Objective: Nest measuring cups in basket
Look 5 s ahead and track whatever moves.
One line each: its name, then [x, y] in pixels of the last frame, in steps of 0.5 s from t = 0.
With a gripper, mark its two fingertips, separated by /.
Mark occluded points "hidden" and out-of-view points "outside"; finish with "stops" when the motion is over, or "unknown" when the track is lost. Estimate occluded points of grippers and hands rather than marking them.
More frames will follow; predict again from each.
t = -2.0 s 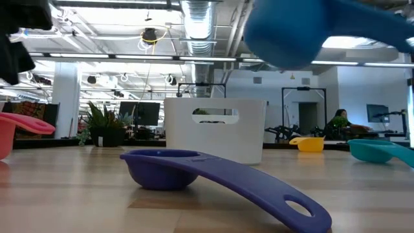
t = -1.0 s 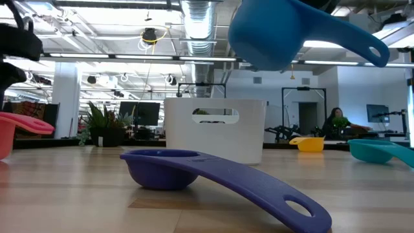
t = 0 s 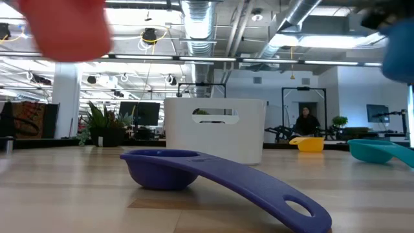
blue measuring cup: [402, 52] hidden hidden hidden hidden hidden [381, 33] [357, 31] [350, 75] [356, 118] [358, 132]
orange measuring cup: [67, 28] [158, 62] [250, 96] [342, 129] [343, 140] [338, 145] [338, 145] [338, 145] [344, 145] [354, 146] [356, 146]
pink measuring cup: [65, 18] [157, 52] [249, 86] [342, 120] [343, 132] [340, 137] [340, 137] [340, 137] [345, 137] [355, 139] [357, 139]
robot's left gripper: [89, 31]/[89, 31] [252, 15]/[252, 14] [345, 70]/[346, 69] [319, 114]/[321, 113] [317, 134]/[319, 135] [327, 116]/[336, 115] [241, 49]/[244, 45] [160, 46]/[161, 40] [153, 60]/[155, 55] [155, 64]/[157, 60] [156, 73]/[158, 70]
robot's right gripper: [412, 56]/[412, 56] outside outside outside outside outside [360, 40]/[359, 41] [326, 43]/[326, 44] [325, 95]/[325, 96] [334, 100]/[332, 104] [319, 89]/[322, 93]

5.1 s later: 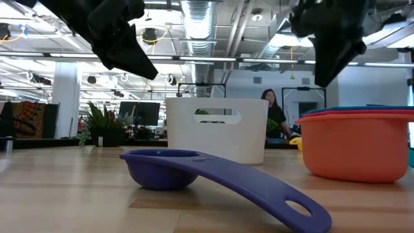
yellow measuring cup: [309, 144] [309, 144] [309, 144] [309, 144] [309, 144] [315, 122] [321, 95] [332, 74] [358, 78] [363, 97] [362, 124]
robot's left gripper: [157, 76]/[158, 74] [162, 94]/[163, 95] [164, 103]/[165, 103] [162, 105]/[163, 104] [148, 116]/[148, 115] [148, 116]/[148, 115] [153, 112]/[153, 111] [167, 100]/[168, 99] [166, 105]/[167, 104] [166, 106]/[168, 105] [168, 103]/[170, 103]
robot's right gripper: [316, 86]/[322, 88] [320, 103]/[329, 103] [318, 124]/[326, 123] [319, 132]/[328, 131] [318, 144]/[326, 144] [316, 141]/[319, 141] [300, 100]/[301, 100] [318, 83]/[318, 84] [337, 98]/[337, 98] [344, 100]/[340, 103] [346, 101]/[337, 108]

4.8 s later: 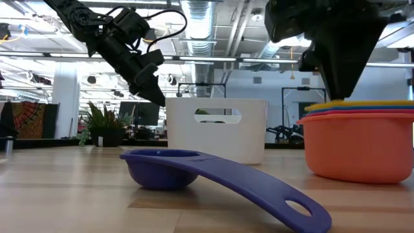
lime green measuring cup: hidden hidden hidden hidden hidden hidden hidden [220, 65] [255, 52] [320, 37] [363, 56]
robot's left gripper: [166, 106]/[168, 105] [177, 110]/[180, 109] [184, 132]/[187, 132] [181, 132]/[183, 132] [181, 140]/[183, 139] [182, 141]/[182, 141] [186, 117]/[186, 117] [205, 70]/[205, 70] [241, 53]/[241, 53] [301, 47]/[301, 47] [334, 60]/[334, 60]
robot's right gripper: [345, 99]/[337, 105] [320, 90]/[315, 96] [305, 55]/[307, 60] [302, 56]/[305, 60] [293, 60]/[296, 64] [294, 58]/[296, 62] [312, 59]/[314, 60] [323, 55]/[326, 54] [329, 48]/[333, 47] [336, 37]/[340, 38] [340, 31]/[344, 33]

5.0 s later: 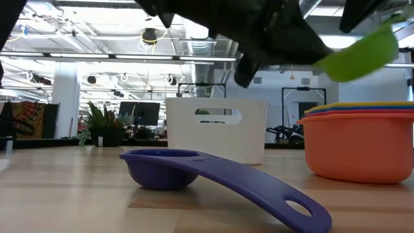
lime green measuring cup: [363, 56] [361, 86] [363, 115] stops
teal measuring cup: hidden hidden hidden hidden hidden hidden hidden hidden [348, 28] [355, 50] [361, 55]
robot's left gripper: [334, 60]/[334, 60] [333, 88]/[333, 88] [324, 90]/[335, 81] [247, 86]/[251, 75] [207, 107]/[209, 102] [206, 107]/[207, 104] [201, 112]/[202, 111] [199, 90]/[200, 87] [184, 76]/[186, 74] stops
robot's right gripper: [340, 31]/[344, 33] [341, 31]/[345, 32] [346, 31]/[350, 33] [358, 45]/[363, 47] [388, 95]/[395, 96] [379, 137]/[387, 136] [380, 153]/[387, 152] [370, 136]/[371, 136] [326, 67]/[326, 68] [339, 72]/[339, 73] [341, 77]/[340, 80]

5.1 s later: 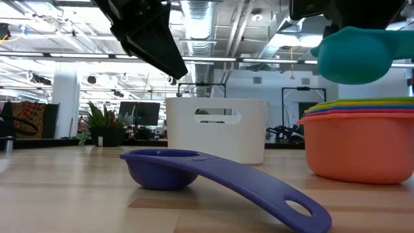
teal measuring cup: [362, 54] [365, 100] [365, 107] stops
purple measuring cup: [217, 179] [217, 179] [217, 179] [217, 179] [217, 179] [217, 179] [218, 179] [222, 180] [225, 180] [230, 181] [236, 182]
white plastic basket: [217, 131] [217, 131] [217, 131] [217, 131] [217, 131] [217, 131] [218, 131] [222, 130] [225, 130] [228, 130] [230, 131]
robot's left gripper: [184, 75]/[187, 72] [182, 77]/[185, 75] [179, 80]/[180, 77] [171, 112]/[167, 108] [169, 131]/[165, 128] [144, 130]/[139, 130] [133, 70]/[132, 68] [130, 64]/[130, 63] stops
robot's right gripper: [341, 77]/[340, 81] [353, 90]/[350, 96] [347, 83]/[339, 98] [321, 57]/[315, 74] [305, 42]/[301, 63] [219, 42]/[225, 64] [165, 106]/[176, 115] [158, 144]/[170, 148] [178, 156]/[185, 157] [205, 145]/[208, 145] [222, 111]/[225, 118]

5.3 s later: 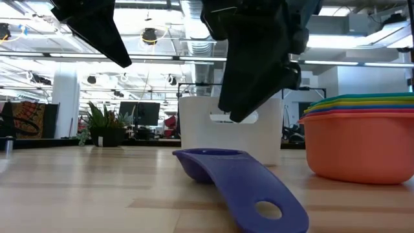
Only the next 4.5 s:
purple measuring cup: [239, 183] [239, 183] [239, 183] [239, 183] [239, 183] [239, 183] [239, 183] [257, 144] [287, 78] [317, 13]
white plastic basket: [231, 131] [231, 131] [219, 131] stops
robot's right gripper: [221, 112]/[233, 123] [208, 117]/[224, 129] [218, 146]/[233, 152] [213, 147]/[226, 151] [208, 131]/[226, 141] [188, 135]/[207, 143] [202, 155]/[218, 157] [213, 173]/[220, 172] [209, 115]/[209, 116] [282, 41]/[282, 42]

